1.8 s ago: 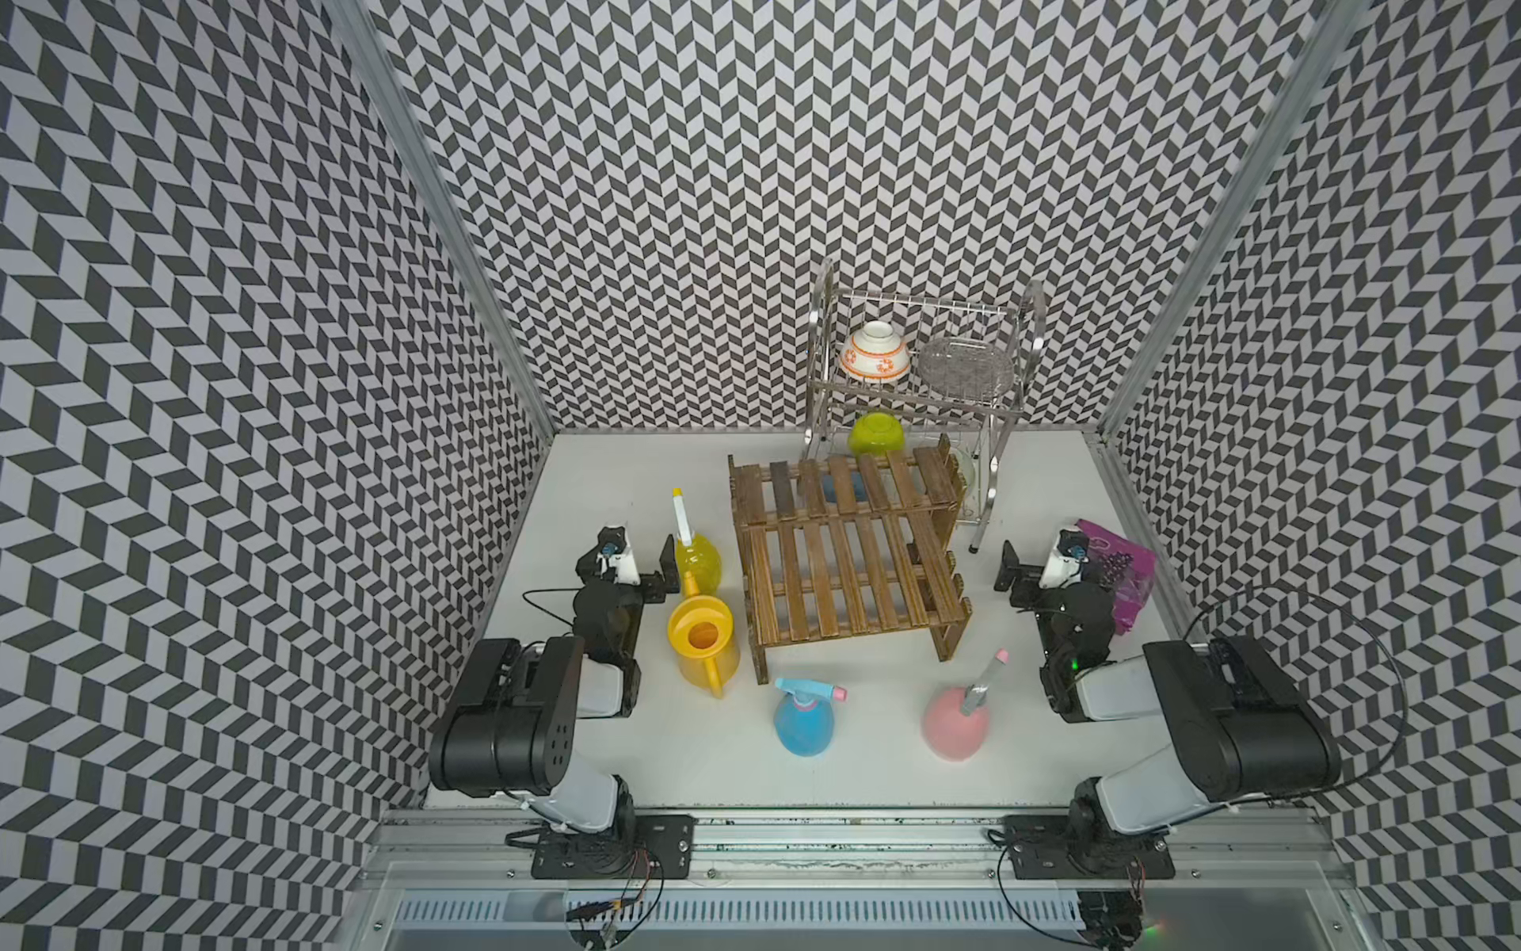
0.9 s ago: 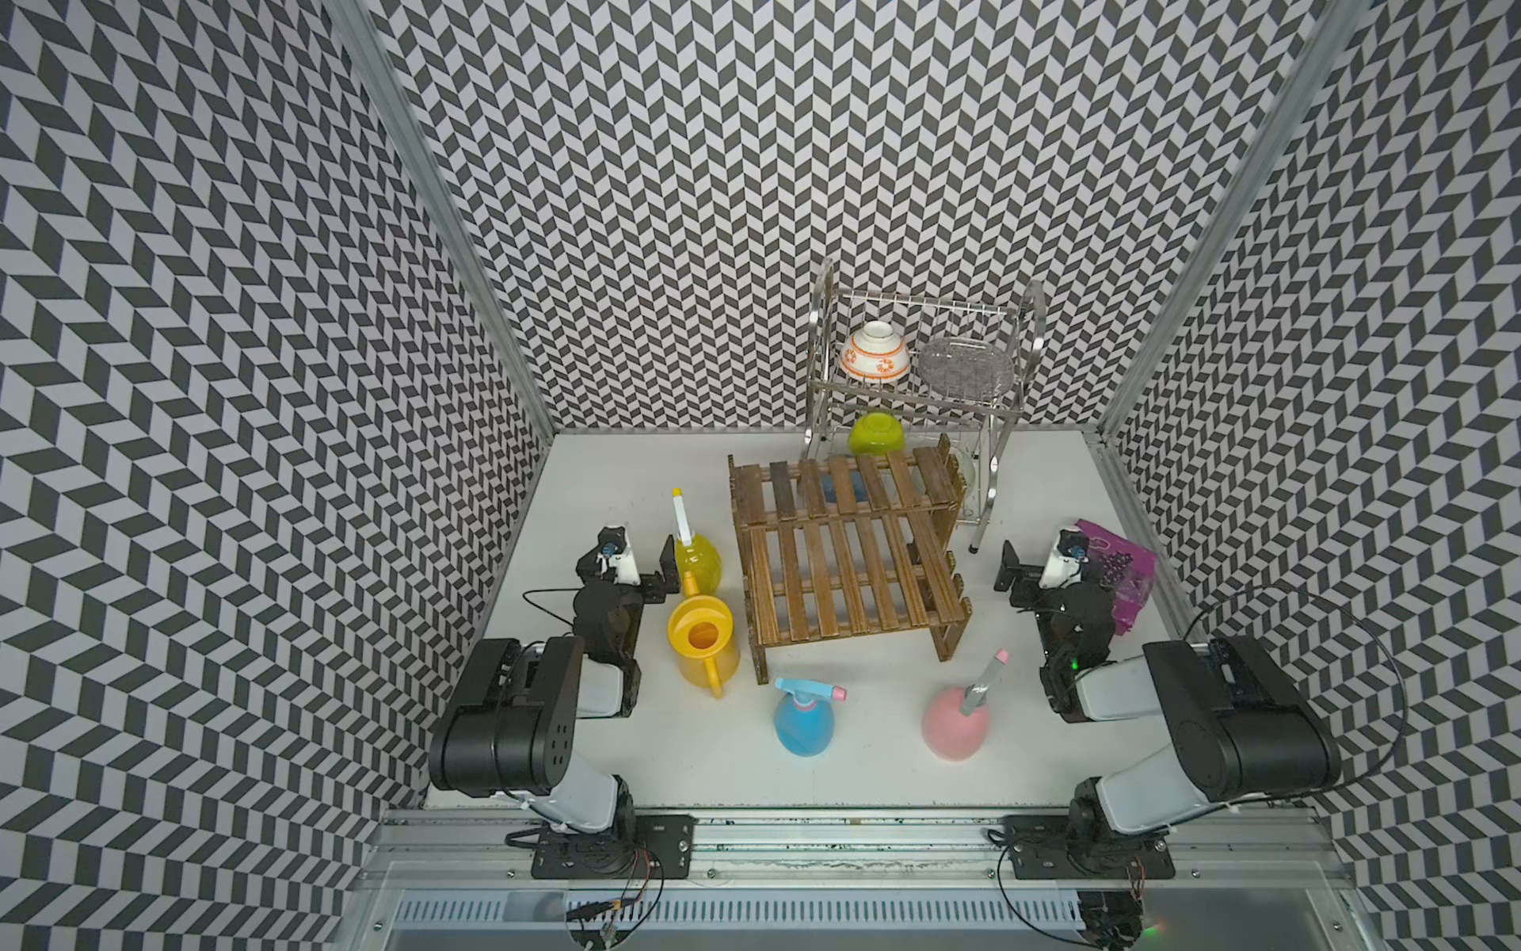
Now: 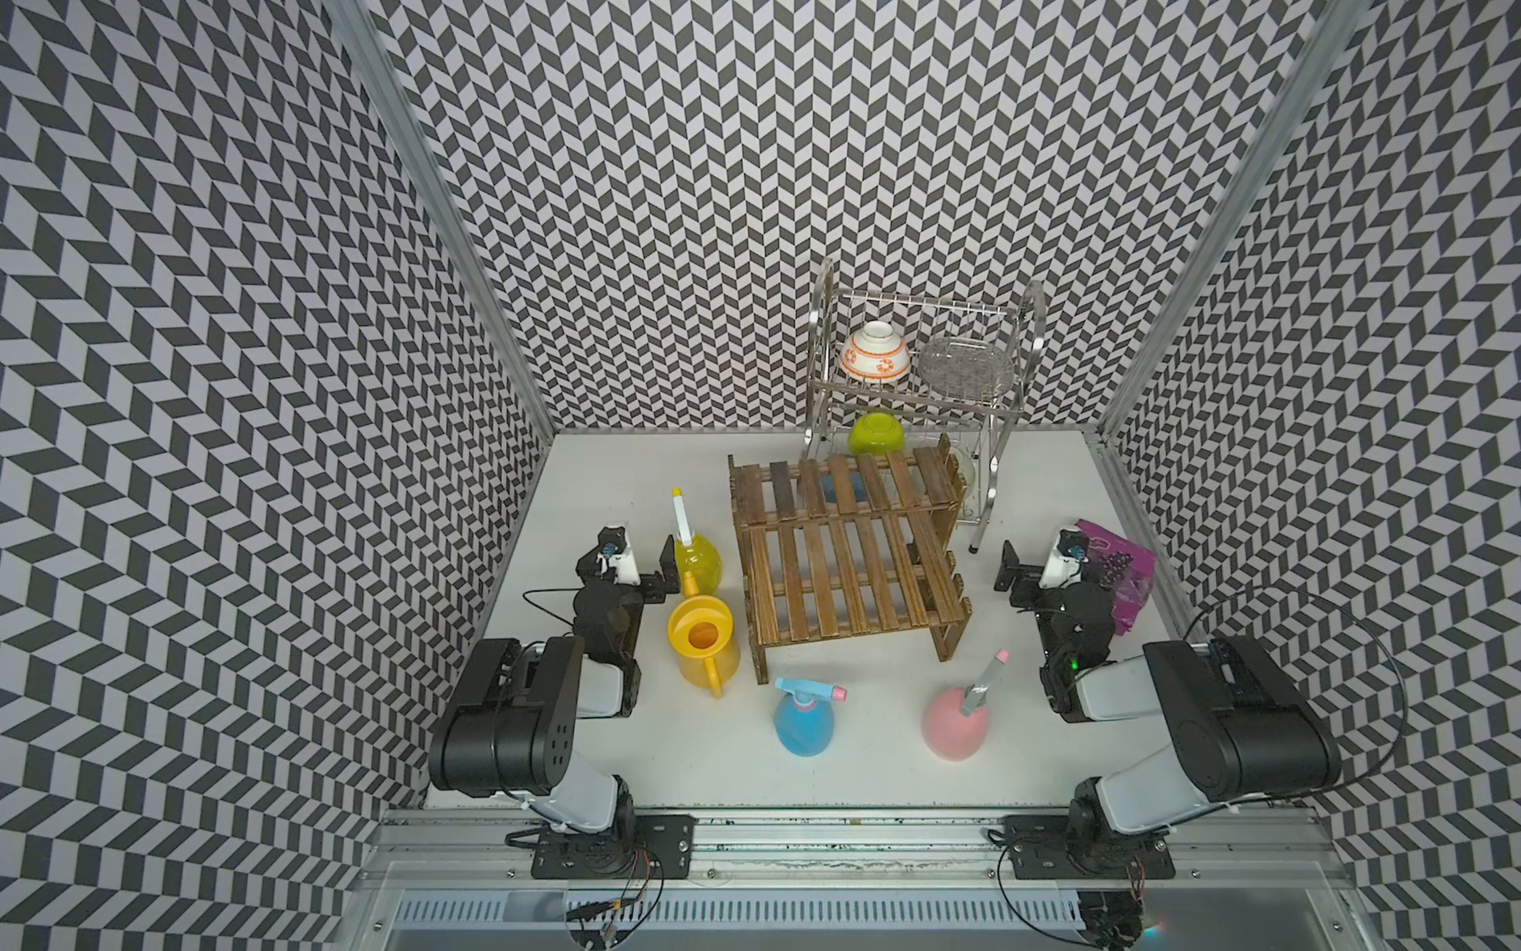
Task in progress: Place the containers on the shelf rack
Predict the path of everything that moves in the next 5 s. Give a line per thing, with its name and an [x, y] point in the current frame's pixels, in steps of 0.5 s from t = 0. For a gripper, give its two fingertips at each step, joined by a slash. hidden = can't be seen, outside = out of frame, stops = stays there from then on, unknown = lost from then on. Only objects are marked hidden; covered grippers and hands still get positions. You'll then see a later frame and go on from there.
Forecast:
wooden slatted shelf rack: [848, 552] [848, 552] [848, 552] [848, 552] [848, 552] [848, 552] [848, 552] [848, 552] [848, 552] [848, 552] [902, 574]
robot's left gripper: [612, 539]/[671, 539] [612, 539]/[671, 539] [612, 539]/[671, 539] [612, 539]/[671, 539] [612, 539]/[671, 539] [612, 539]/[671, 539] [612, 539]/[671, 539] [593, 516]/[655, 512] [597, 489]/[659, 480] [687, 473]/[737, 478] [785, 527]/[830, 562]
robot's right gripper: [1009, 542]/[1070, 548] [1009, 542]/[1070, 548] [1009, 542]/[1070, 548] [1009, 542]/[1070, 548] [1009, 542]/[1070, 548] [1009, 542]/[1070, 548] [1009, 542]/[1070, 548] [1009, 542]/[1070, 548] [1033, 513]/[1100, 522] [1009, 527]/[1061, 529] [975, 561]/[1007, 532]

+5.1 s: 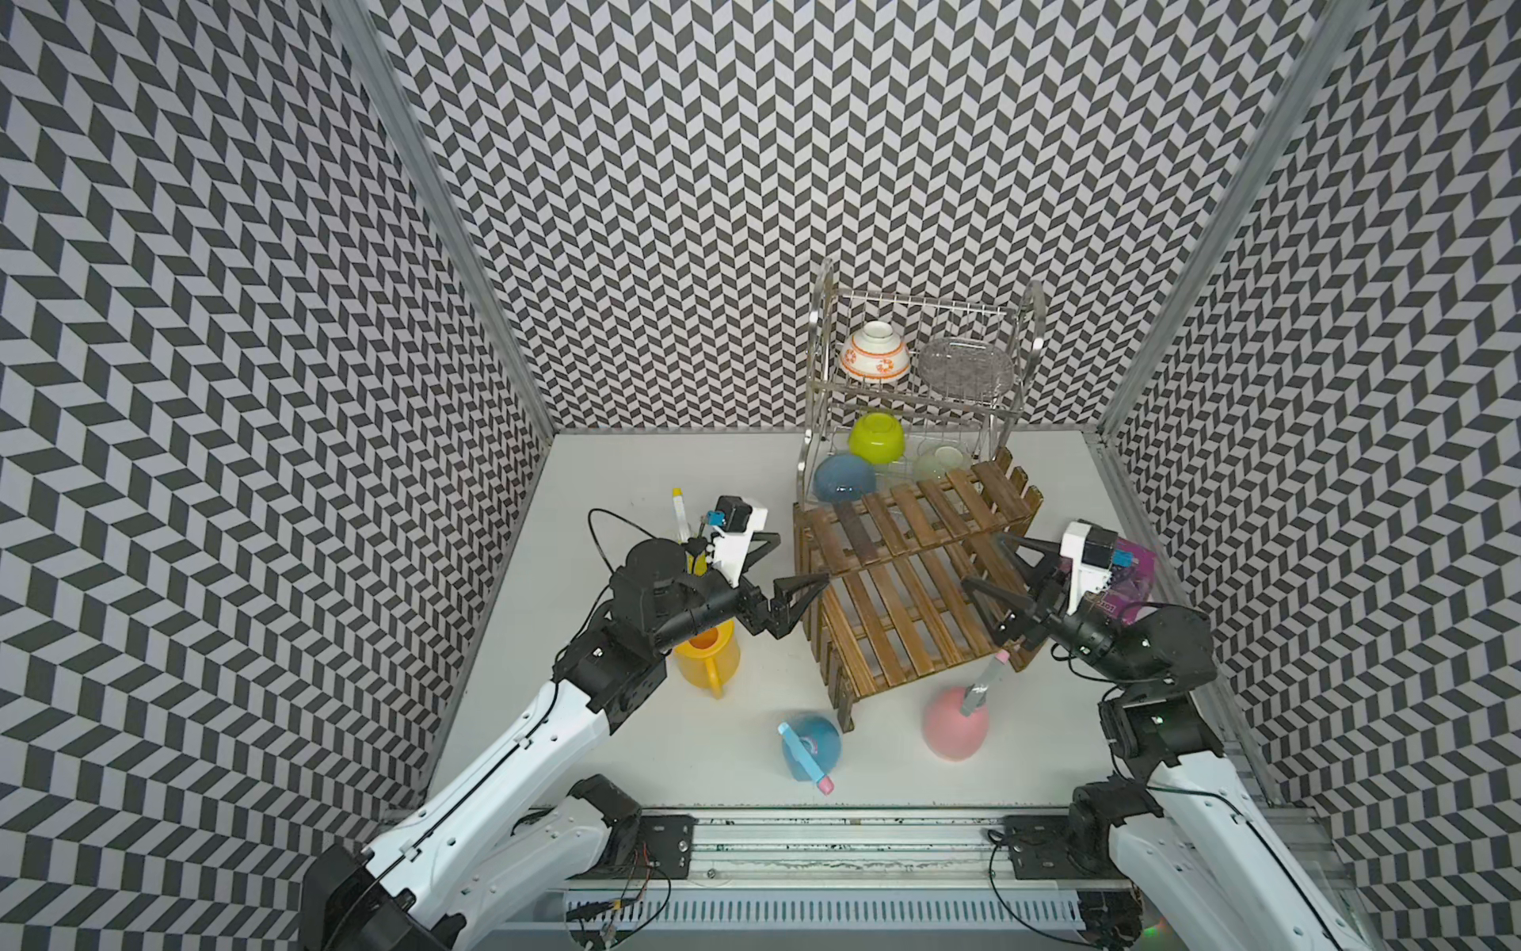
blue spray bottle: [810, 751] [770, 823] [766, 829] [765, 830] [765, 830] [765, 830] [765, 830] [758, 832] [749, 796] [741, 751] [732, 716]
robot's left gripper: [779, 538]/[824, 576] [761, 536]/[813, 565] [729, 523]/[788, 544] [676, 524]/[743, 535] [638, 538]/[707, 535] [608, 552]/[678, 539] [599, 555]/[669, 540] [588, 561]/[659, 544] [576, 565]/[647, 546] stops
robot's right gripper: [964, 578]/[994, 537] [941, 601]/[970, 550] [942, 604]/[971, 546] [906, 685]/[907, 597] [819, 761]/[795, 677] [809, 790]/[781, 722] [808, 823]/[778, 757] [802, 814]/[779, 756] [790, 803]/[772, 746] [787, 788]/[773, 730] [777, 719]/[782, 662]

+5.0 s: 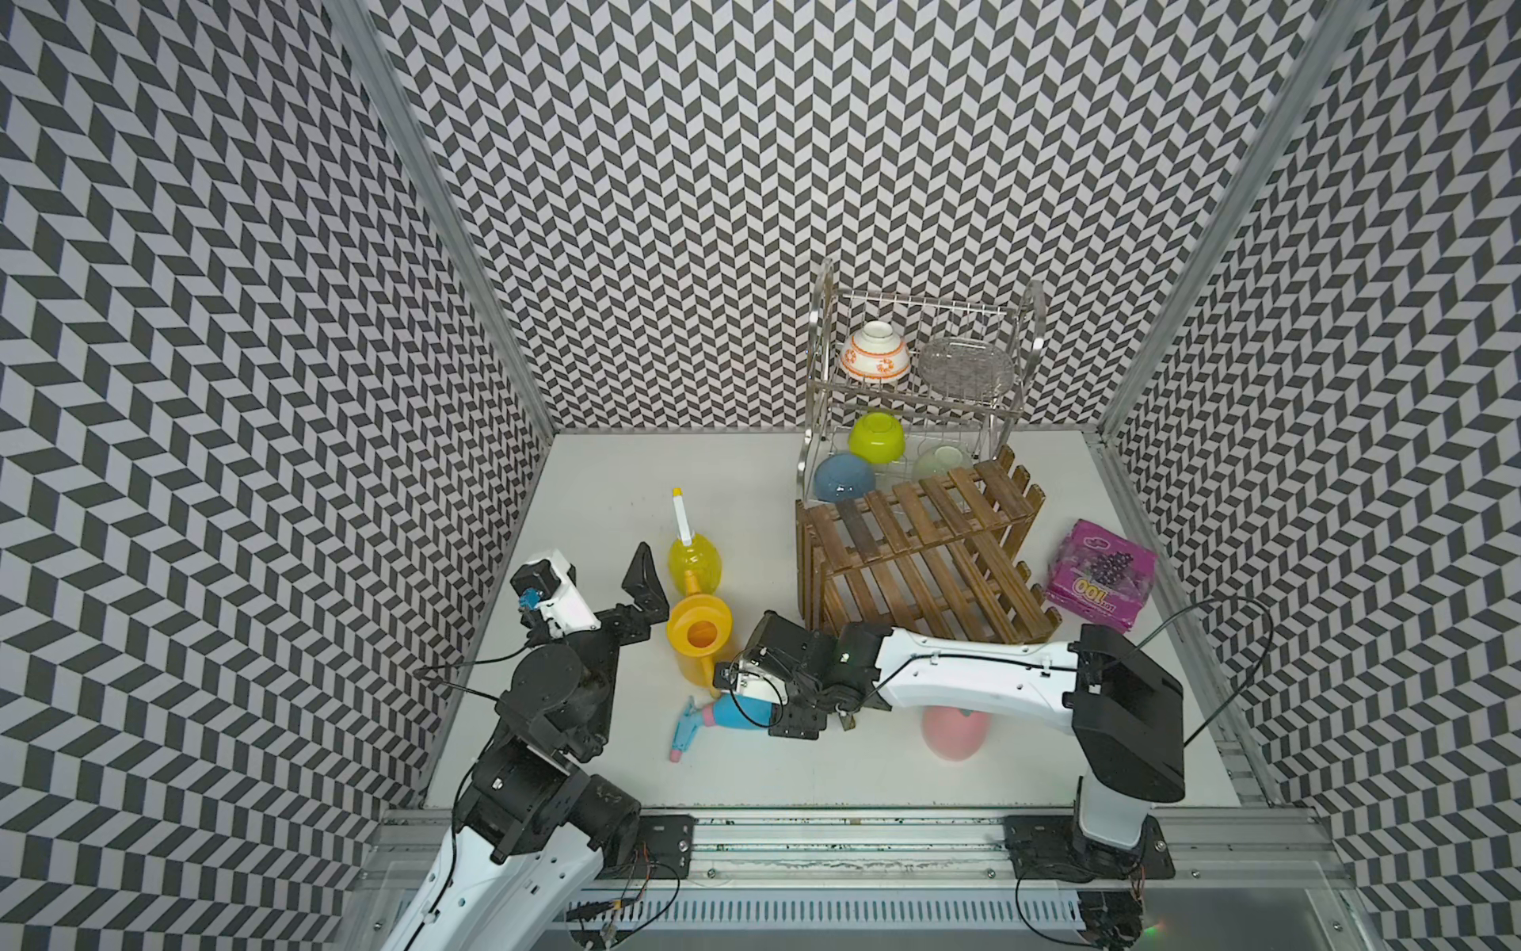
blue spray bottle: [732, 716] [730, 718] [725, 718] [821, 612] [905, 524] [937, 507] [949, 509] [951, 509] [915, 470] [898, 464] [878, 477]
robot's left gripper: [572, 565]/[644, 546] [572, 565]/[643, 546] [563, 566]/[635, 546] [544, 514]/[613, 503] [686, 430]/[724, 441] [844, 451]/[881, 460] [888, 465]/[922, 475] [906, 474]/[915, 476] [870, 445]/[880, 448] [868, 414]/[878, 421] [860, 430]/[870, 436]
robot's right gripper: [777, 719]/[782, 662] [759, 741]/[759, 670] [770, 740]/[768, 685] [773, 689]/[787, 626] [883, 551]/[931, 510] [921, 535]/[974, 503] [927, 536]/[978, 505] [929, 540]/[978, 508] [923, 559]/[992, 508] [957, 521]/[1021, 496] [962, 516]/[1019, 500]

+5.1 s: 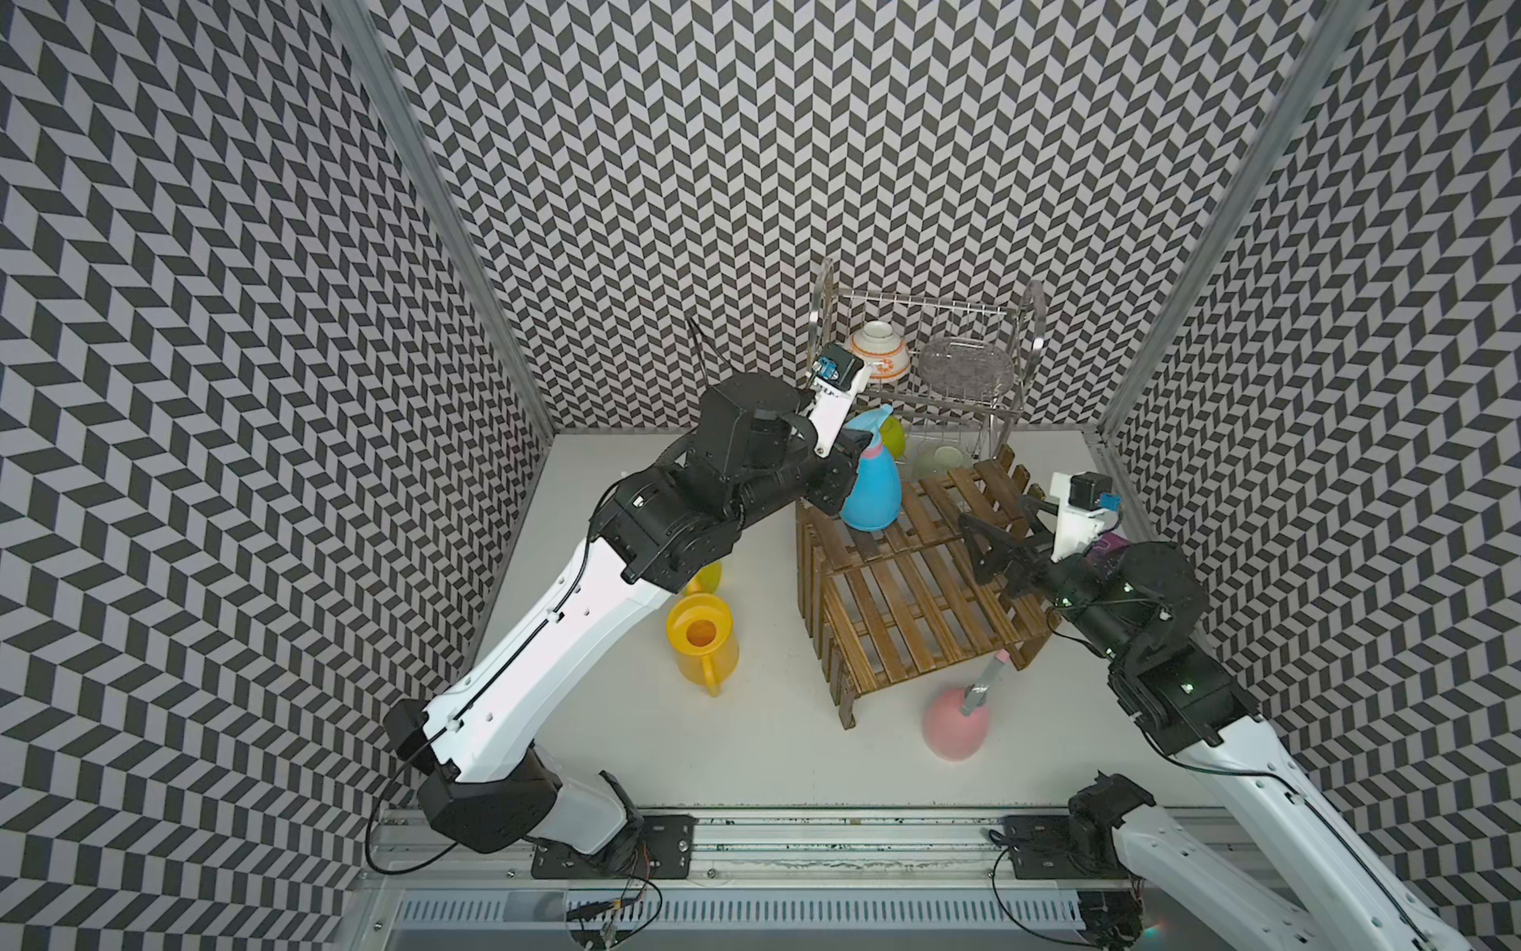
robot's left gripper: [856, 430]/[865, 437] [852, 437]/[861, 443] [849, 436]/[875, 453] [828, 439]/[874, 470] [730, 461]/[795, 491] [703, 496]/[758, 499] [728, 527]/[782, 546] [746, 544]/[799, 579] stops
robot's right gripper: [962, 516]/[1019, 500] [962, 516]/[1019, 500] [965, 518]/[1021, 501] [964, 520]/[1020, 503] [978, 553]/[1027, 533] [1004, 573]/[1043, 548] [1022, 581]/[1054, 568] [990, 596]/[1021, 603] [1000, 646]/[1033, 659] [966, 664]/[1002, 673] [983, 678]/[1002, 681]

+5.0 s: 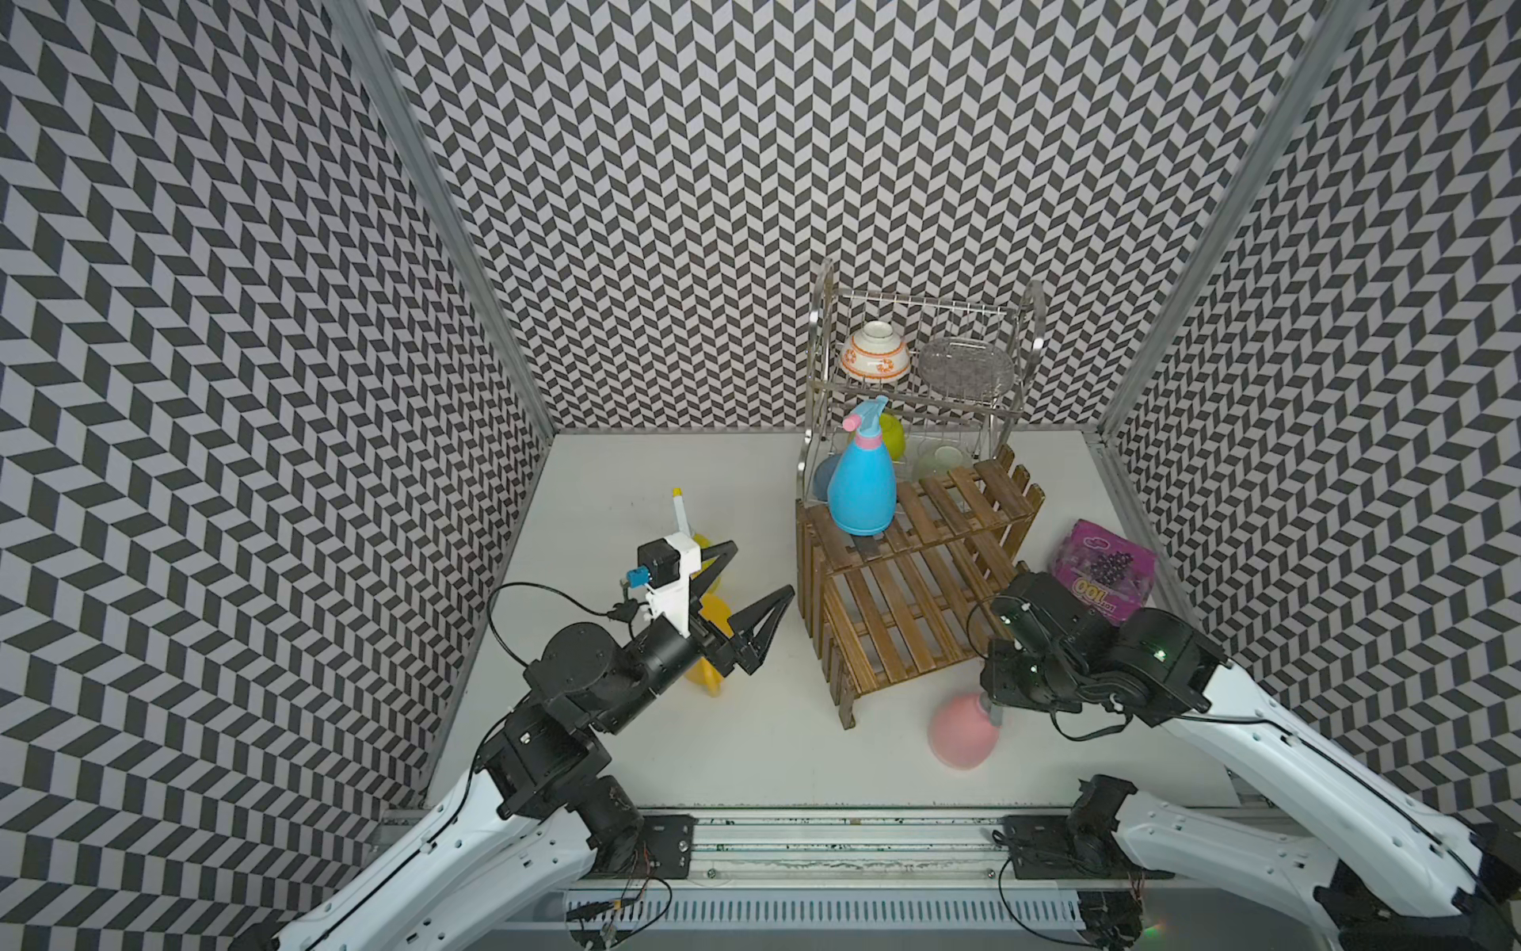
pink spray bottle: [967, 723] [943, 721] [920, 719] [901, 710] [886, 697] [874, 686] [871, 679] [841, 653] [846, 641] [867, 640] [871, 645]
robot's left gripper: [739, 547]/[792, 590] [737, 546]/[792, 590] [768, 562]/[811, 640] [809, 593]/[827, 691] [869, 616]/[874, 688] [904, 642]/[905, 667] [903, 650]/[904, 656] [842, 603]/[844, 610] [828, 580]/[830, 586] [863, 577]/[864, 583] [867, 579]/[869, 584]
robot's right gripper: [983, 678]/[1002, 681] [993, 668]/[1005, 668] [966, 686]/[973, 679] [945, 684]/[945, 671] [933, 673]/[932, 658] [929, 669]/[928, 654] [932, 686]/[932, 616] [923, 652]/[932, 575] [956, 625]/[932, 546] [921, 603]/[899, 534] [910, 580]/[902, 551]

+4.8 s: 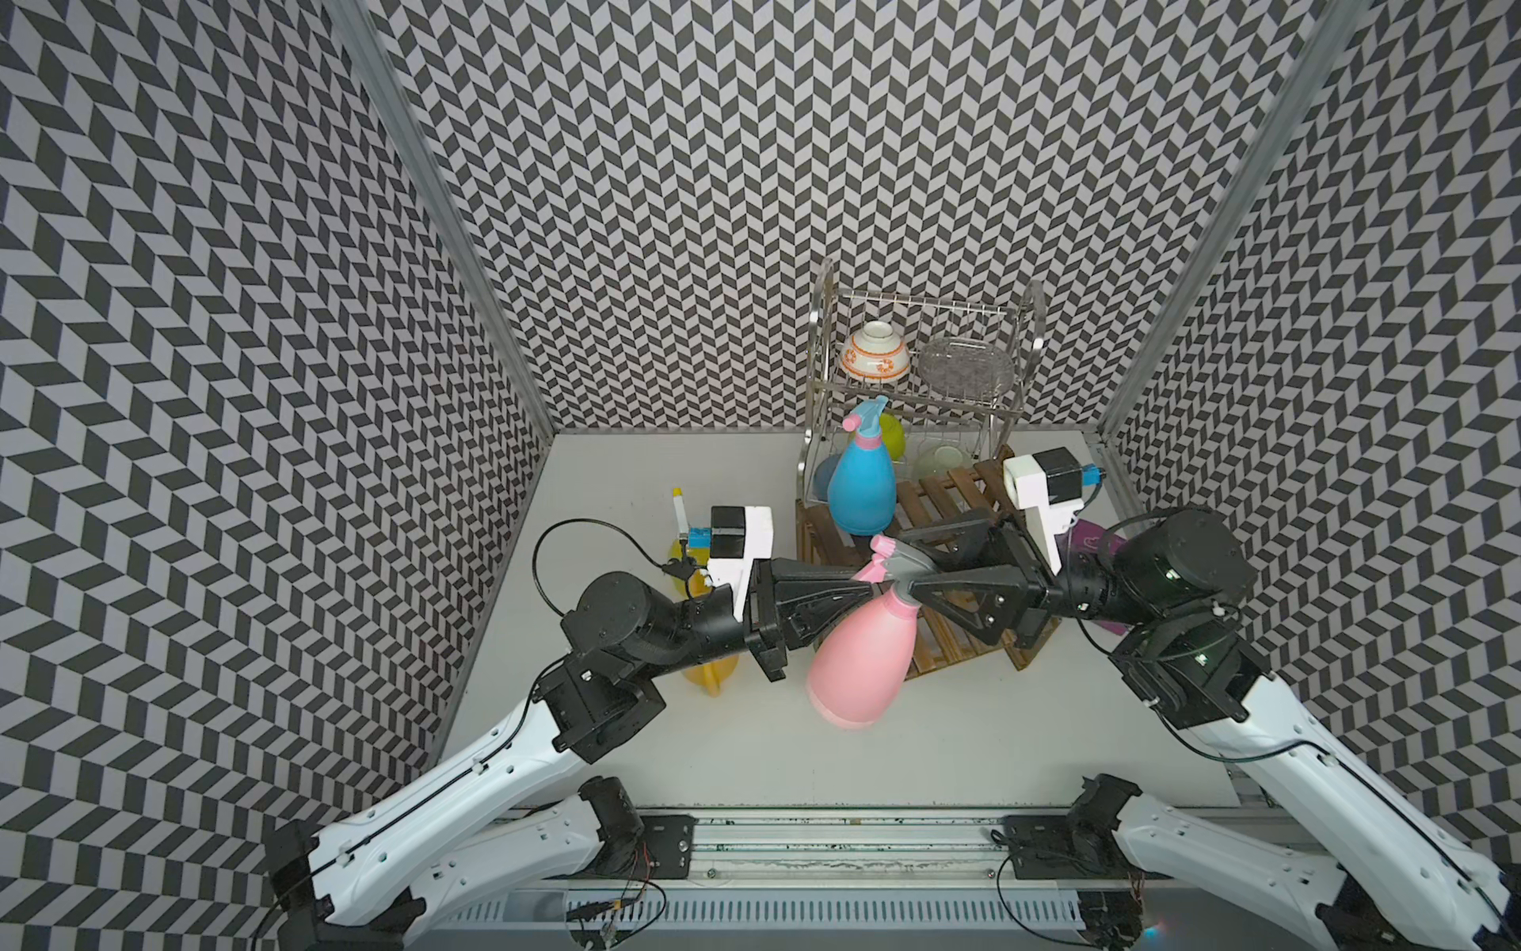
pink spray bottle: [870, 642] [874, 650] [930, 622] [992, 579] [1015, 522] [1003, 495] [991, 468] [983, 454] stops
robot's left gripper: [866, 578]/[867, 583] [871, 583]/[872, 589] [815, 529]/[850, 602] [704, 543]/[755, 583] [702, 550]/[754, 585] [703, 548]/[758, 583] [697, 545]/[753, 580] [697, 545]/[753, 580] [697, 545]/[753, 580] [697, 545]/[753, 580] [724, 546]/[783, 575]
robot's right gripper: [913, 585]/[901, 541] [906, 575]/[903, 565] [939, 576]/[940, 565] [1030, 516]/[1038, 509] [1052, 444]/[1063, 440] [1037, 376]/[1049, 373] [1012, 366]/[1023, 364] [993, 379]/[1011, 375] [975, 392]/[1013, 382] [1008, 396]/[1078, 378] [1004, 540]/[1054, 473]

